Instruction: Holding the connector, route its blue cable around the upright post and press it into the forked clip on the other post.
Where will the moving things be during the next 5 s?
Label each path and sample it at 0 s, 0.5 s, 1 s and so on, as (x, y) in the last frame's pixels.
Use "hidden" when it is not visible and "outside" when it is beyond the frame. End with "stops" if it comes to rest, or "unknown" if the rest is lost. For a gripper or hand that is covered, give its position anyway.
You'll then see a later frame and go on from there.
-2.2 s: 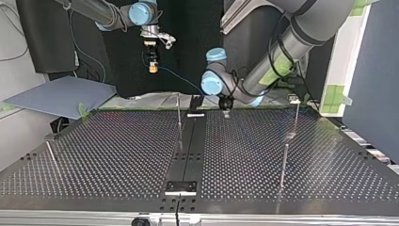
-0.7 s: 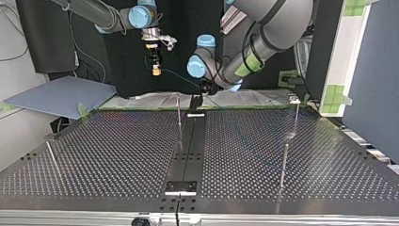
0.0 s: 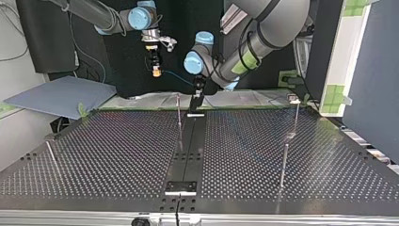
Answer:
robot's left gripper: (198, 92) (198, 90) (202, 91) (202, 91) (200, 91) (200, 91) (202, 91) (200, 91) (196, 92) (194, 94) (192, 97)
robot's right gripper: (158, 72) (160, 72) (160, 72) (160, 72) (161, 72) (162, 72) (162, 71) (161, 72) (160, 73) (158, 77) (154, 84)

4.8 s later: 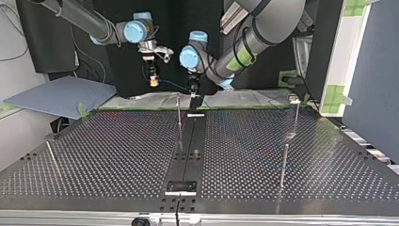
robot's left gripper: (193, 96) (192, 98) (192, 99) (193, 102) (196, 105) stops
robot's right gripper: (156, 81) (151, 87) (146, 90) (141, 94) (136, 98) (131, 100) (129, 101) (130, 99) (129, 99) stops

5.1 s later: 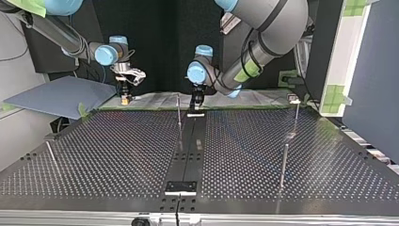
blue cable with connector: (209, 111) (209, 107) (210, 101) (208, 113) (207, 123) (207, 124) (210, 110) (212, 112) (213, 114) (213, 117) (214, 119)
robot's left gripper: (196, 106) (195, 102) (192, 93) (191, 84) (189, 85) (191, 80) stops
robot's right gripper: (127, 101) (127, 101) (127, 100) (127, 100) (127, 100) (128, 99) (132, 95) (135, 95) (139, 89) (144, 85) (146, 86)

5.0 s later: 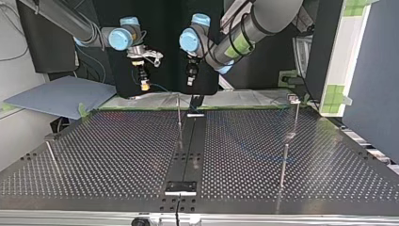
blue cable with connector: (214, 119) (215, 112) (218, 107) (219, 108) (221, 107) (224, 106) (225, 107) (225, 107) (224, 103) (223, 102) (222, 101)
robot's left gripper: (190, 81) (191, 81) (191, 81) (192, 84) (195, 86) (201, 89) (201, 93) (201, 93) (198, 92) stops
robot's right gripper: (146, 86) (145, 88) (146, 83) (147, 81) (153, 80) (155, 80) (155, 80) (154, 80) (150, 83) (145, 85) (143, 86)

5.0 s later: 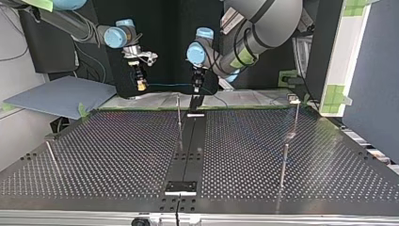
blue cable with connector: (222, 101) (218, 103) (215, 105) (214, 107) (213, 108) (213, 110) (212, 111) stops
robot's left gripper: (196, 91) (195, 95) (192, 98) (193, 101) (194, 103) (194, 105) (195, 108) (195, 111) (197, 112) (197, 111) (197, 108)
robot's right gripper: (143, 86) (140, 90) (136, 93) (135, 93) (133, 94) (133, 95) (131, 98) (128, 102) stops

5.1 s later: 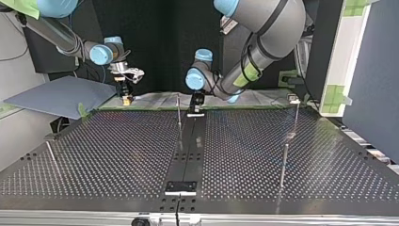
robot's left gripper: (197, 107) (192, 102) (186, 99) (186, 97) (185, 95) (185, 94) (183, 94) (181, 92) (181, 92) (183, 90) (184, 90)

